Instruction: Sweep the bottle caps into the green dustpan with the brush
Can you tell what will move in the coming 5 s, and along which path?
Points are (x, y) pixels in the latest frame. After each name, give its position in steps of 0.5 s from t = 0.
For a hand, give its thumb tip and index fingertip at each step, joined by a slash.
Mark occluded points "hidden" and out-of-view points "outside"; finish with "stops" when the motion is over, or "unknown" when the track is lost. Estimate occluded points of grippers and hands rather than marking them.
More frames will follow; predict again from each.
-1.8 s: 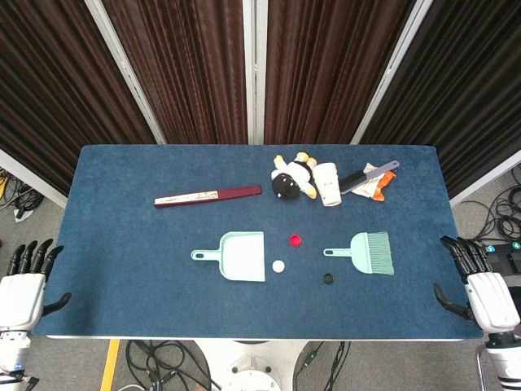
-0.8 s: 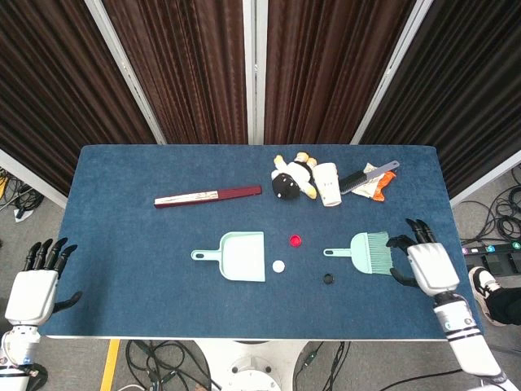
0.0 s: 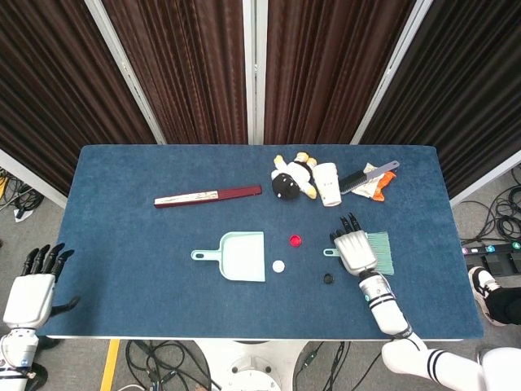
green hand brush: (366, 253) (366, 253) (366, 252) (368, 243) (377, 229) (385, 222) (387, 225) (389, 226) (387, 230) (354, 256) (332, 267)
left robot hand: (78, 297)/(73, 251) (77, 298)/(71, 251) (76, 297)/(70, 251) (96, 283)/(97, 241) (149, 272)/(156, 239) (195, 267)/(203, 244) (203, 262)/(209, 246) (199, 259)/(205, 244) (201, 261)/(206, 246) (205, 264)/(209, 248) (209, 266)/(213, 250)
right robot hand: (341, 261)/(332, 240) (342, 261)/(333, 241) (342, 260)/(333, 242) (348, 252)/(339, 234) (360, 233)/(353, 215) (369, 221)/(365, 204) (371, 224)/(367, 207) (373, 224)/(370, 208) (371, 228)/(368, 212) (340, 256)/(335, 239) (320, 268)/(316, 252)

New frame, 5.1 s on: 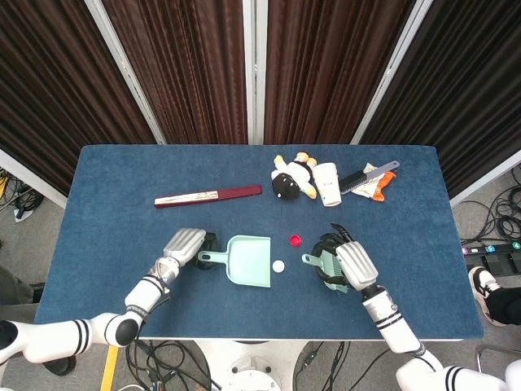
green hand brush: (329, 268) (313, 266) (286, 263) (291, 246) (291, 241) (273, 252) (269, 255) (287, 266) (272, 267) (257, 263) (253, 261)
red bottle cap: (295, 240) (295, 240) (291, 239) hidden hidden hidden (258, 261) (259, 261) hidden hidden hidden
white bottle cap: (278, 266) (278, 266) hidden (277, 266) (278, 266) hidden (269, 274) (269, 275) hidden hidden hidden
black bottle cap: hidden hidden hidden (282, 275) (282, 275) (282, 275) (282, 275) hidden hidden hidden (252, 278)
right robot hand: (317, 269)/(313, 253) (301, 268)/(299, 253) (274, 266)/(270, 250) (279, 248)/(274, 233) (278, 243)/(272, 229) (258, 254)/(253, 242) (256, 257)/(251, 244) (273, 270)/(269, 256) (257, 270)/(253, 257) (243, 267)/(239, 255) (239, 264)/(235, 251)

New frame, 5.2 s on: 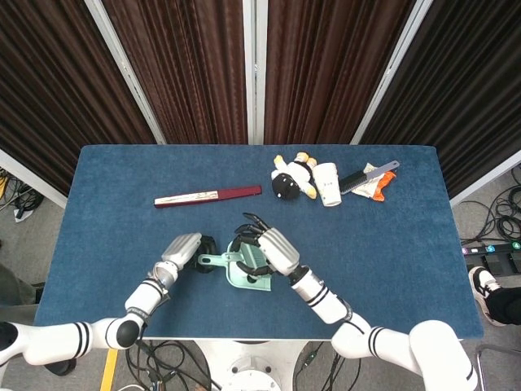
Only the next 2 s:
green hand brush: (251, 261) (306, 244) (332, 245) stops
left robot hand: (208, 270)/(212, 253) (206, 264)/(214, 234) (178, 247)/(183, 210) (118, 253)/(118, 217) (72, 279)/(64, 243)
right robot hand: (237, 262)/(233, 249) (294, 247)/(286, 233) (325, 252)/(311, 233) (373, 245)/(364, 210) (441, 267)/(446, 224)

